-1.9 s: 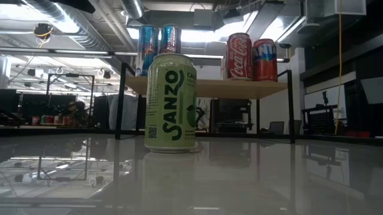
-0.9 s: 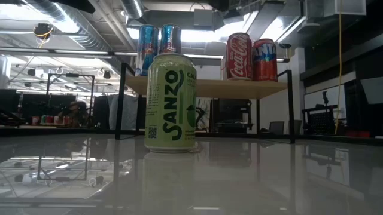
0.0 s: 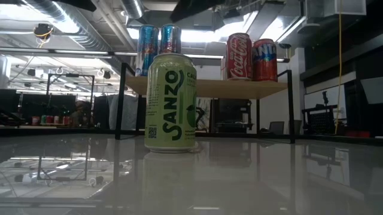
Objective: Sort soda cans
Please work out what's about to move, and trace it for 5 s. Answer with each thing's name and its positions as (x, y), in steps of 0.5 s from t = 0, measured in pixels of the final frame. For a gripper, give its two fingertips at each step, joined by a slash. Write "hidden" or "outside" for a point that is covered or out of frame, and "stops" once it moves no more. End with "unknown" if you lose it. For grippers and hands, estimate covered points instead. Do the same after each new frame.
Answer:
green Sanzo can: (171, 103) (171, 103) (172, 103) (173, 103) (174, 103) (181, 106) (185, 107) (183, 88) (185, 39) (197, 15) (209, 30)
robot's left gripper: (95, 9)/outside (95, 24)/outside (96, 23)/outside (97, 22)/outside (97, 23)/outside (97, 22)/outside (101, 13)/outside outside (94, 20)/outside (94, 30)/(72, 6) (99, 51)/(81, 29)
robot's right gripper: (190, 9)/(173, 19) (185, 41)/(157, 40) (184, 53)/(153, 50) (186, 88)/(152, 77) (189, 97)/(157, 85) (180, 98)/(173, 93) (182, 100)/(185, 98) (180, 85)/(187, 89) (179, 11)/(185, 30) outside/(205, 12) (203, 17)/(210, 28)

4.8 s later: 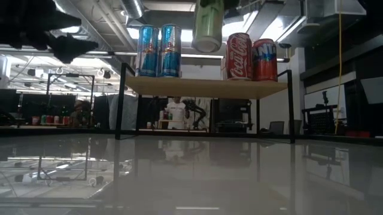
green Sanzo can: (208, 22) (211, 43) (209, 55) (208, 66) (208, 67) (208, 68) (208, 68) stops
robot's left gripper: (98, 43)/(80, 22) (101, 57)/(85, 37) (106, 60)/(97, 47) stops
robot's right gripper: (202, 6)/(209, 21) (206, 29)/(212, 36) (204, 43)/(209, 46) (204, 59)/(208, 62) (204, 59)/(208, 62) (203, 63)/(207, 66) (203, 63)/(207, 66) (203, 63)/(207, 66) (200, 63)/(204, 65) stops

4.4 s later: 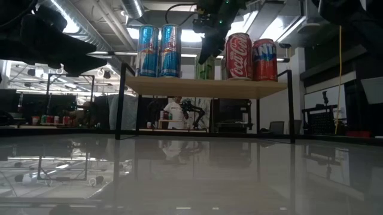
robot's right gripper: (200, 63)/(204, 66) (200, 62)/(204, 66) (201, 50)/(205, 53) outside/(211, 9) outside outside outside outside outside outside outside

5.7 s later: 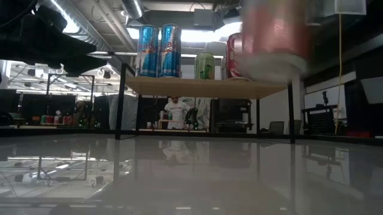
pink and white can: (275, 27) (253, 34) (230, 41) (212, 47) (211, 54) (210, 60) (209, 62) stops
robot's right gripper: outside/(265, 17) outside/(211, 10) (213, 23)/(211, 30) (214, 35)/(214, 39) (212, 43)/(211, 47) (212, 50)/(211, 52) (211, 54)/(209, 56) (206, 54)/(206, 56) (206, 53)/(205, 56) (206, 41)/(207, 44) outside/(220, 6)

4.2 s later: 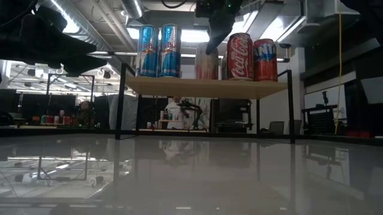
robot's right gripper: (207, 54)/(206, 56) (206, 23)/(207, 27) outside outside/(269, 3) (287, 34)/(278, 50) (303, 37)/(291, 54) (301, 56)/(292, 71) (304, 56)/(292, 71) (302, 59)/(293, 69) (299, 64)/(297, 66) (297, 72)/(297, 72)

